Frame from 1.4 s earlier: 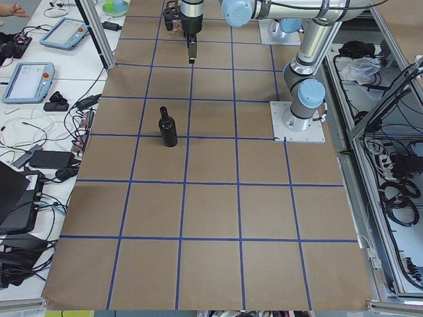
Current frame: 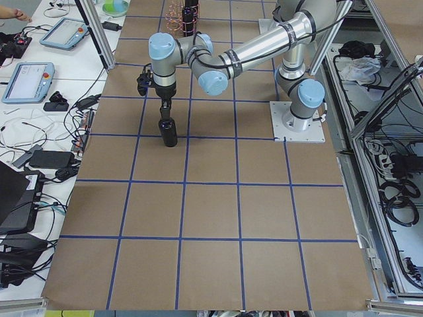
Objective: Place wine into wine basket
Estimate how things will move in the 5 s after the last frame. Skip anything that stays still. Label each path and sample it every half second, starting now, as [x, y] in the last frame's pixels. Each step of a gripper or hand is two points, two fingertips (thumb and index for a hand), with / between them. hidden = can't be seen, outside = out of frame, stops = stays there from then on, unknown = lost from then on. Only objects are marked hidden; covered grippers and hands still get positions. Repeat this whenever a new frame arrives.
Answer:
dark wine bottle: [168, 129] [168, 129] [168, 129] [168, 129] [167, 129] [171, 113] [178, 83] [187, 66] [198, 59] [206, 56] [213, 56]
person's hand: [24, 18]/[31, 19] [24, 17]/[30, 19] [21, 18]/[28, 19] [19, 24]/[25, 25] [17, 30]/[22, 32] [17, 34]/[20, 36] stops
robot's left gripper: [168, 119]/[170, 103] [166, 121]/[168, 107] [163, 122]/[165, 109] [163, 123]/[164, 110] [163, 120]/[164, 113] [164, 113]/[164, 108] [173, 74]/[174, 68] [184, 54]/[184, 49] [197, 45]/[196, 41] [206, 43]/[205, 39] [212, 44]/[211, 40]

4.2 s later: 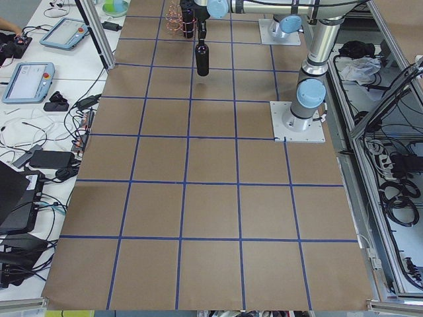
dark wine bottle: [202, 56] [209, 56] [214, 56] stops
robot's left gripper: [200, 44]/[200, 40] [209, 43]/[208, 39] [213, 44]/[212, 40] [214, 45]/[213, 41] [214, 45]/[213, 41] [215, 46]/[213, 41] [211, 46]/[208, 36] [193, 52]/[192, 39] [195, 50]/[196, 36] [204, 52]/[206, 39] [206, 52]/[208, 39]
robot's right gripper: outside outside outside outside outside outside outside outside [212, 16]/[211, 6] [216, 33]/[214, 22] [216, 39]/[215, 28]

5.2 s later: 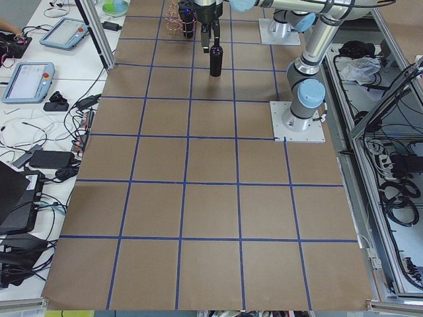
robot's right gripper: [217, 41]/[215, 30] [219, 45]/[217, 35] [221, 47]/[219, 39] [221, 47]/[220, 42] [221, 46]/[220, 45] [221, 46]/[221, 44] [221, 48]/[220, 39] [219, 49]/[218, 39] stops

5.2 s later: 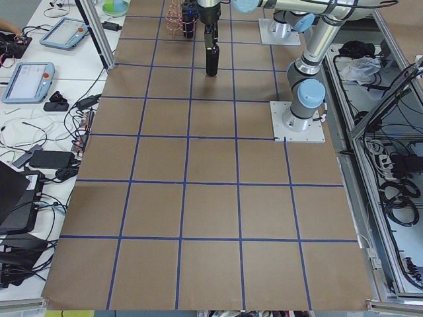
dark wine bottle: [212, 57] [206, 41] [202, 31] hidden hidden hidden hidden hidden hidden hidden hidden
robot's right gripper: [217, 44]/[216, 40] [211, 30]/[211, 27] [208, 7]/[208, 4] outside outside outside outside outside outside stops

